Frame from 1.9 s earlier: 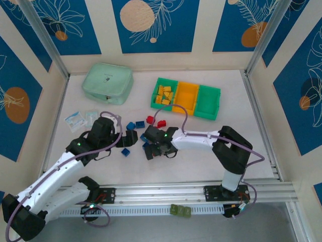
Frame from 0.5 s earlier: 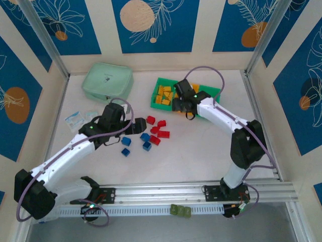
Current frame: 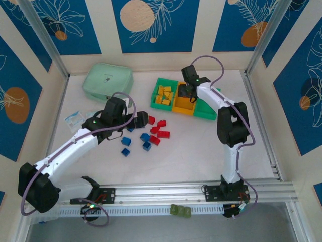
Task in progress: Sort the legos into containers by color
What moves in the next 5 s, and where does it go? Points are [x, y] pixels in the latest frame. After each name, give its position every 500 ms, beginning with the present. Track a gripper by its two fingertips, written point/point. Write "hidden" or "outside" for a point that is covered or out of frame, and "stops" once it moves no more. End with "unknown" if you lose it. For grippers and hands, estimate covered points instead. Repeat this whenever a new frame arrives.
long red lego brick: [164, 134] [164, 134] [164, 134] [164, 134] [164, 134] hidden hidden hidden [185, 100] stops
robot's left gripper: [129, 120]/[146, 117] [127, 115]/[143, 113] [122, 127]/[138, 125] [120, 129]/[136, 126] [120, 129]/[136, 126] [121, 130]/[138, 127] [130, 124]/[146, 121] [134, 120]/[150, 117] [133, 118]/[149, 115] [124, 125]/[140, 121] [121, 126]/[137, 123]
robot's right gripper: [183, 93]/[195, 93] [175, 96]/[191, 95] [162, 130]/[178, 127] [157, 134]/[173, 131] [163, 133]/[175, 132] [165, 130]/[176, 129] [179, 103]/[190, 103] [181, 90]/[193, 91] [178, 97]/[192, 97] [158, 119]/[172, 117] [156, 121]/[167, 119]

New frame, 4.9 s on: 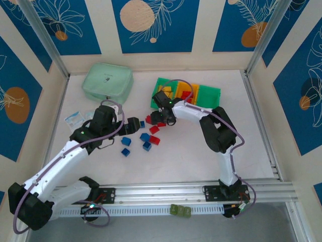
red lego brick: [162, 124] [165, 118] [169, 113] [179, 103] [181, 103] hidden hidden [182, 102] stops
red lego brick: [149, 119] [149, 119] [149, 119] [149, 119] [149, 119] [149, 119] hidden [150, 120] [150, 120] [153, 122] [165, 111]
robot's left gripper: [121, 126]/[137, 123] [121, 126]/[137, 123] [123, 126]/[139, 123] [132, 123]/[147, 120] [135, 119]/[149, 116] [129, 118]/[144, 115] [117, 128]/[134, 125] [114, 129]/[131, 126] [113, 129]/[130, 126] [113, 130]/[130, 126] [117, 129]/[134, 126]
robot's right gripper: [156, 121]/[168, 119] [157, 123]/[166, 121] [163, 114]/[171, 113] [183, 92]/[191, 93] [183, 88]/[194, 89] [172, 99]/[186, 100] [154, 120]/[166, 117] [147, 119]/[157, 116] [147, 120]/[154, 116] [149, 119]/[154, 117] [158, 110]/[163, 108]

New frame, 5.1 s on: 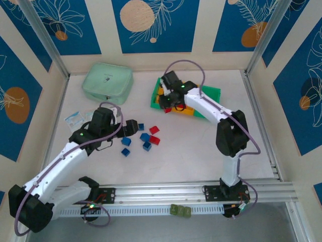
red lego brick: [167, 109] [173, 105] [179, 100] hidden [179, 100] [179, 100] [179, 100] [179, 100] [179, 100] [179, 100] hidden
red lego brick: [154, 130] [154, 130] [154, 130] [154, 130] [154, 130] [153, 130] hidden hidden hidden [190, 100] hidden
robot's left gripper: [119, 129]/[135, 125] [129, 125]/[144, 122] [131, 123]/[146, 119] [124, 125]/[140, 122] [118, 129]/[135, 126] [118, 130]/[135, 127] [118, 130]/[135, 127] [123, 130]/[139, 127] [132, 126]/[148, 123] [135, 122]/[150, 119] [126, 129]/[142, 126]
robot's right gripper: [164, 105]/[168, 103] [183, 93]/[188, 93] [180, 92]/[189, 92] [162, 114]/[172, 111] [153, 128]/[164, 124] [149, 131]/[160, 127] [153, 129]/[160, 127] [162, 113]/[169, 112] [182, 92]/[190, 92] [177, 94]/[189, 93] [162, 123]/[175, 119]

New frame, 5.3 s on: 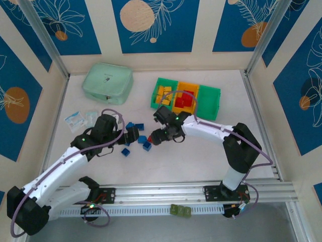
long red lego brick: [154, 140] [154, 140] hidden hidden hidden hidden hidden [190, 101] stops
robot's left gripper: [121, 136]/[137, 133] [118, 135]/[135, 132] [117, 136]/[133, 132] [117, 136]/[133, 132] [120, 134]/[136, 130] [132, 128]/[147, 125] [138, 122]/[153, 118] [137, 121]/[152, 117] [127, 128]/[142, 125] [116, 135]/[132, 131] [112, 137]/[129, 133]
robot's right gripper: [157, 140]/[170, 134] [155, 146]/[167, 140] [155, 143]/[165, 138] [154, 139]/[160, 136] [155, 135]/[160, 133] [178, 111]/[184, 110] [182, 95]/[190, 95] [178, 99]/[189, 99] [161, 121]/[173, 118] [145, 140]/[157, 134] [140, 144]/[151, 141]

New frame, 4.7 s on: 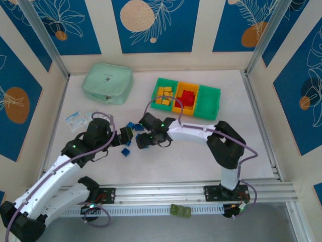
blue lego brick: [145, 144] hidden hidden hidden hidden [204, 102] [205, 100] stops
robot's left gripper: [114, 137]/[130, 132] [112, 138]/[128, 133] [112, 138]/[129, 133] [120, 134]/[136, 129] [137, 125]/[152, 121] [144, 120]/[159, 118] [140, 120]/[156, 118] [124, 127]/[140, 125] [110, 134]/[128, 132] [108, 139]/[126, 136] [108, 139]/[126, 135]
robot's right gripper: [142, 144]/[155, 139] [141, 143]/[150, 140] [145, 143]/[150, 141] [157, 127]/[162, 126] [198, 104]/[203, 106] [204, 97]/[211, 99] [195, 98]/[205, 100] [163, 125]/[174, 124] [140, 137]/[151, 133] [136, 139]/[144, 133] [139, 138]/[144, 135]

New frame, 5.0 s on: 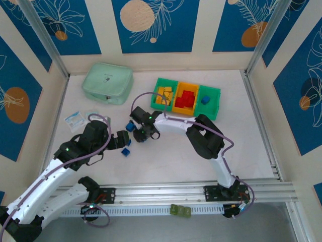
blue lego brick: [141, 138] hidden hidden hidden [203, 107] hidden [203, 107] stops
robot's left gripper: [108, 139]/[126, 135] [114, 137]/[131, 134] [130, 131]/[146, 130] [146, 124]/[162, 124] [148, 121]/[164, 121] [135, 125]/[152, 125] [119, 132]/[137, 131] [110, 136]/[128, 134] [107, 137]/[126, 134] stops
robot's right gripper: [139, 138]/[144, 135] [152, 129]/[157, 127] [188, 107]/[194, 108] [204, 100]/[209, 101] [200, 98]/[209, 100] [178, 110]/[189, 110] [152, 129]/[163, 125] [139, 130]/[150, 124] [138, 129]/[148, 122] [140, 127]/[146, 123] [144, 128]/[148, 126]

